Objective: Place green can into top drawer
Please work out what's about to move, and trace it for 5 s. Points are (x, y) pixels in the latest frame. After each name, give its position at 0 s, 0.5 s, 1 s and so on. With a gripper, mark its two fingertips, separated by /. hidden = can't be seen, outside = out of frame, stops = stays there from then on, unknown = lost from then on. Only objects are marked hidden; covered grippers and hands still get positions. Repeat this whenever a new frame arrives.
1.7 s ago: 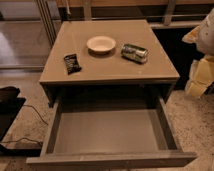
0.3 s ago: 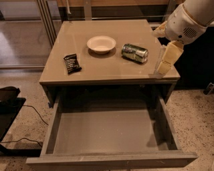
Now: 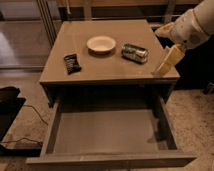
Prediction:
yellow two-finger gripper: (155, 75)/(155, 32) (155, 74)/(159, 31) (154, 70)/(161, 29) (151, 67)/(161, 29) (146, 65)/(158, 32) (140, 64)/(153, 35) (134, 64)/(147, 37) (130, 63)/(142, 40) (130, 58)/(136, 45) stops

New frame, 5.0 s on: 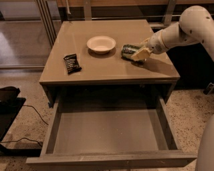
green can: (134, 53) (141, 58) (147, 63) (151, 69) (150, 79) (150, 88) (144, 99) (136, 108) (132, 113) (129, 115) (127, 116)
yellow two-finger gripper: (131, 58)/(138, 46) (138, 63)/(144, 50) (144, 69)/(151, 54) (149, 75)/(155, 60) (148, 85)/(154, 70) (148, 95)/(153, 80) (142, 106)/(146, 90) (134, 115)/(137, 100) (130, 120)/(133, 104) (127, 122)/(130, 106) (125, 123)/(128, 107)

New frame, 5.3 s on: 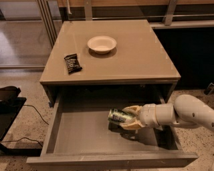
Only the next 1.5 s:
green can: (122, 118) (117, 119) (116, 119) (116, 119)
yellow two-finger gripper: (120, 125)/(123, 110) (116, 125)/(118, 110) stops

